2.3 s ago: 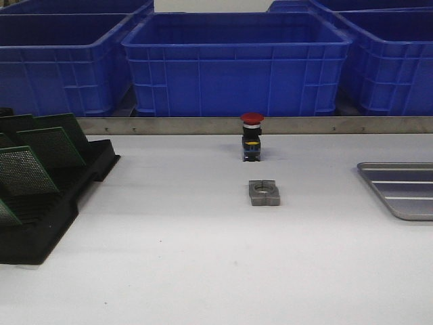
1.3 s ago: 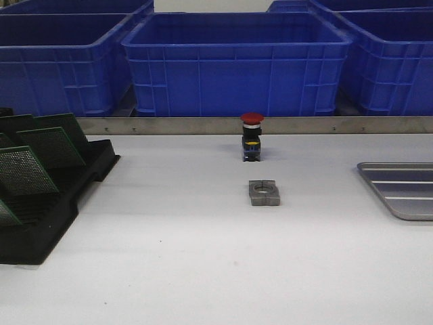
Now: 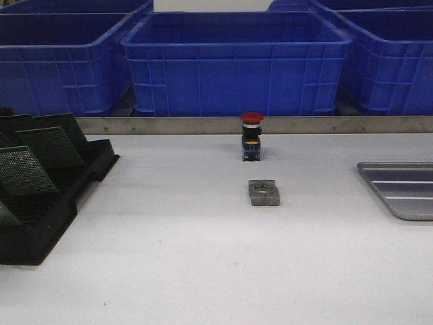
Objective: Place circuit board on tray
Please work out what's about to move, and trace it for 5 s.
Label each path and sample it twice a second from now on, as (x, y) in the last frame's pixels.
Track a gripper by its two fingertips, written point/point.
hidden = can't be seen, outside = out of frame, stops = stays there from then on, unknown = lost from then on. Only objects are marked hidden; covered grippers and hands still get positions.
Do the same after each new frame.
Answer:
green perforated circuit board: (1, 210) (1, 210) (1, 210) (0, 207) (11, 151) (40, 99) (152, 171) (197, 218) (203, 224) stops
robot's left gripper: outside outside outside outside outside (17, 66)/(17, 67) (135, 133)/(135, 133) (193, 195)/(193, 195) (194, 193)/(194, 194) stops
robot's right gripper: outside outside outside outside outside outside outside outside outside (429, 87)/outside (285, 212)/(309, 186)

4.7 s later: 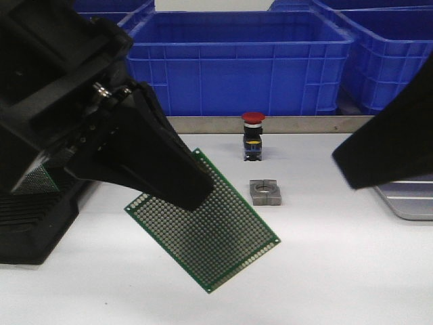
green perforated circuit board: (203, 221) (203, 222) (202, 223) (202, 223) (251, 186) (414, 132) (421, 162) (413, 189) stops
robot's left gripper: (194, 191)/(194, 191) (194, 190)/(194, 191) (195, 190)/(195, 190) (197, 181)/(197, 191) (193, 150)/(198, 187) (200, 120)/(207, 153) (200, 120)/(207, 153) (171, 108)/(173, 145) (65, 92)/(55, 132) (34, 130)/(27, 160) (37, 152)/(34, 170)
robot's right gripper: (364, 143)/(389, 132) (254, 213)/(280, 189) (229, 223)/(249, 207) (230, 222)/(231, 222) (263, 186)/(263, 185) (427, 138)/(428, 138) (431, 157)/outside (413, 149)/outside stops

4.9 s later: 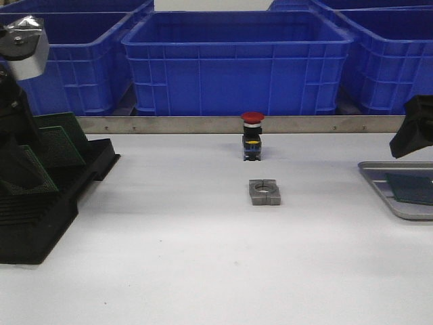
green perforated circuit board: (21, 171) (21, 171) (30, 135) (125, 132) (164, 141) (162, 143) (201, 144) (350, 166) (411, 179) (408, 189) (408, 189)
robot's left gripper: (38, 149)/(34, 174) (36, 158)/(36, 160) (45, 106)/(45, 107) (138, 93)/(138, 93) (179, 97)/(179, 98) (180, 96)/(180, 96) (177, 83)/(179, 103) (167, 78)/(172, 98) (167, 78)/(172, 98) (167, 75)/(173, 95) (31, 22)/(37, 24)
robot's right gripper: (410, 147)/outside (408, 147)/outside (382, 82)/(418, 92) (271, 107)/(289, 93) (209, 172)/(227, 145) (199, 156)/(200, 155) (222, 161)/(223, 161) (373, 170)/(374, 170) (419, 186)/(422, 186) (407, 184)/outside outside

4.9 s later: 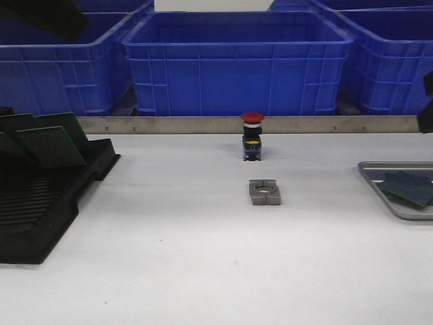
robot's left gripper: (68, 18)/(78, 23) outside outside outside stops
robot's right gripper: (432, 122)/outside outside outside outside outside outside outside outside outside outside outside

